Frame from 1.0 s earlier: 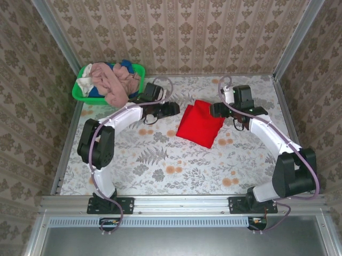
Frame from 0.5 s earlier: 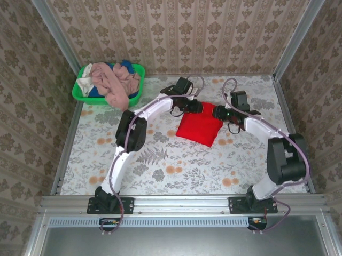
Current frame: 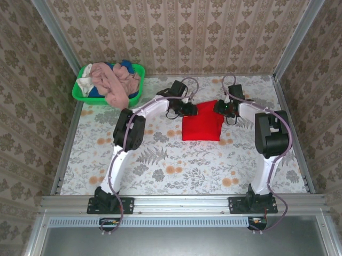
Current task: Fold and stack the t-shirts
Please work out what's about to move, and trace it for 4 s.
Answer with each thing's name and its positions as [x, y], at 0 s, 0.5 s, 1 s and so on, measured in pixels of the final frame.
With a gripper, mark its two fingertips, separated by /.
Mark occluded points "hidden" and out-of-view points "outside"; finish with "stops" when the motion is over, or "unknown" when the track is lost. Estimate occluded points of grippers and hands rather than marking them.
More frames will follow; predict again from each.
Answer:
folded red t-shirt: [203, 122] [203, 122] [214, 121] [231, 119] [249, 117] [258, 116] [263, 115] stops
robot's left gripper: [191, 115]/[196, 115] [179, 110]/[191, 109] [141, 124]/[157, 125] [138, 126]/[154, 128] [139, 125]/[156, 127] [128, 120]/[147, 122] [101, 126]/[121, 124] [102, 124]/[120, 123] [104, 123]/[122, 122]
robot's right gripper: [215, 109]/[221, 111] [208, 113]/[223, 114] [180, 122]/[192, 118] [191, 125]/[194, 124] [230, 123]/[234, 121] [244, 117]/[250, 115] [231, 114]/[250, 114] [229, 120]/[247, 121] [226, 118]/[244, 117]

